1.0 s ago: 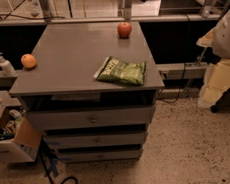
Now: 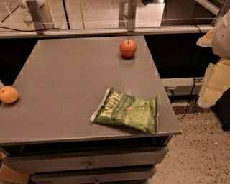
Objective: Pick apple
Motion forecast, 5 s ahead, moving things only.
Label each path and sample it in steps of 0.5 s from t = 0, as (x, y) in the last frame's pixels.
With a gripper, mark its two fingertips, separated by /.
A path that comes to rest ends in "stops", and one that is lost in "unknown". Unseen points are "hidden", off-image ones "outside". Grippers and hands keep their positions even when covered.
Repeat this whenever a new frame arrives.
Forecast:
robot gripper: (203, 104)/(198, 43) (188, 98)/(191, 41) (181, 93)/(187, 37) (171, 88)/(179, 36) (157, 80)/(170, 37) (149, 75)/(165, 39) (145, 73)/(162, 40) (142, 71)/(159, 41) (135, 67)/(152, 42) (127, 62)/(143, 41) (122, 59)/(135, 41)

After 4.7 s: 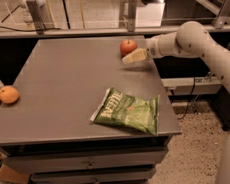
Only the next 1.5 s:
red apple: (128, 49) (128, 49) (129, 45) (125, 42)
robot gripper: (124, 60)/(139, 41) (121, 58)/(132, 41) (121, 53)/(126, 42) (119, 50)/(123, 40)

